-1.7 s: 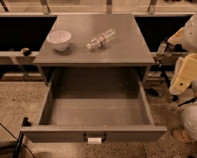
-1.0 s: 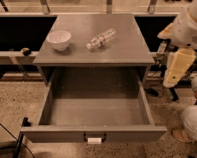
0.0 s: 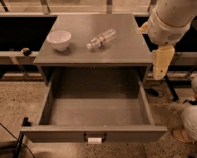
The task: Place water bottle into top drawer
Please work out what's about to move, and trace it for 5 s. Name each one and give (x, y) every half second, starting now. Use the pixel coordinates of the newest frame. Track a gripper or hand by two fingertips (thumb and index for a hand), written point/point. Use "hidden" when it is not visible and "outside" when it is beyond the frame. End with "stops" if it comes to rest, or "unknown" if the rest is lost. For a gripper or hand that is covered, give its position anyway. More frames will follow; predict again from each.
robot gripper: (137, 31)/(158, 78) (126, 26)/(153, 67) (121, 23)/(151, 61) (120, 20)/(150, 58) (118, 14)/(145, 52) (114, 11)/(136, 46) (110, 18)/(126, 42) (107, 20)/(122, 43) (104, 23)/(118, 45) (102, 25)/(114, 47) (101, 28)/(112, 46)
human hand on the right: (195, 96)/(196, 99) outside outside outside outside (194, 103)/(196, 107) (193, 102)/(195, 107) (193, 100)/(195, 105) outside outside outside

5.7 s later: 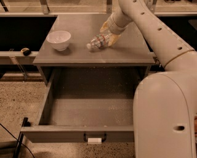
clear plastic water bottle: (102, 39) (101, 40) (103, 42) (104, 45) (104, 48) (101, 57) (98, 69) (98, 80) (99, 92) (100, 101) (99, 104)
robot gripper: (101, 31)/(109, 45) (99, 33)/(107, 46) (100, 35)/(108, 47) (102, 37)/(110, 50) (103, 40)/(111, 53) (100, 48)/(108, 62) (97, 61)/(105, 74) (97, 72)/(104, 85) (100, 86)/(105, 98) (102, 95)/(105, 107) (101, 97)/(104, 108)
human hand on the left: outside (196, 115)/(191, 118) outside outside outside (190, 118)/(187, 122) (189, 115)/(185, 119) (185, 104)/(181, 108) outside outside outside

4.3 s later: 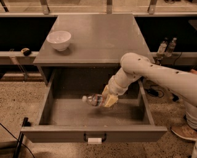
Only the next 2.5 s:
clear plastic water bottle: (100, 101) (99, 103) (98, 105) (98, 105) (98, 107) (100, 110)
robot gripper: (102, 94)/(106, 106) (102, 96)/(105, 108) (101, 98)/(104, 109) (101, 98)/(104, 110) (101, 97)/(106, 113) (104, 82)/(114, 112)

